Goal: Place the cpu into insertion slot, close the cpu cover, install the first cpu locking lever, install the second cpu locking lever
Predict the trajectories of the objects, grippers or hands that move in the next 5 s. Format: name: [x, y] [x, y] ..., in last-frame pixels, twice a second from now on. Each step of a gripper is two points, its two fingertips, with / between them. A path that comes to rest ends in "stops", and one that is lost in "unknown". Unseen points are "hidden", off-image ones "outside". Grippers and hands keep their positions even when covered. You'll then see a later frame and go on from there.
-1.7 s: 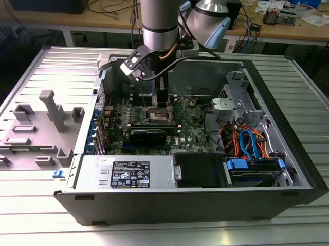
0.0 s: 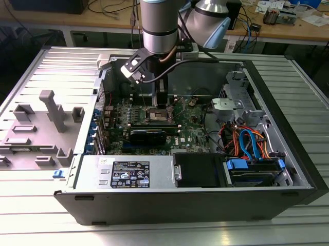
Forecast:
square silver CPU chip: [161, 105] [161, 105] [161, 106] [160, 107] [160, 107] [160, 108] [159, 110] stops
gripper: [162, 108]/[161, 97] [162, 109]/[161, 99] [161, 110]/[160, 99] [161, 110]/[160, 99] [161, 110]/[160, 100] [161, 112]/[160, 102] [160, 114]/[160, 104] stops

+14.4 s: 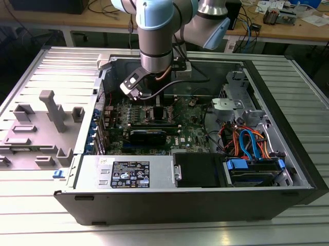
gripper: [159, 121]/[158, 109] [159, 120]/[158, 110] [159, 120]/[159, 110] [159, 121]/[158, 109] [159, 120]/[158, 108] [159, 118]/[158, 106] [159, 116]/[159, 110] [159, 112]/[159, 112] stops

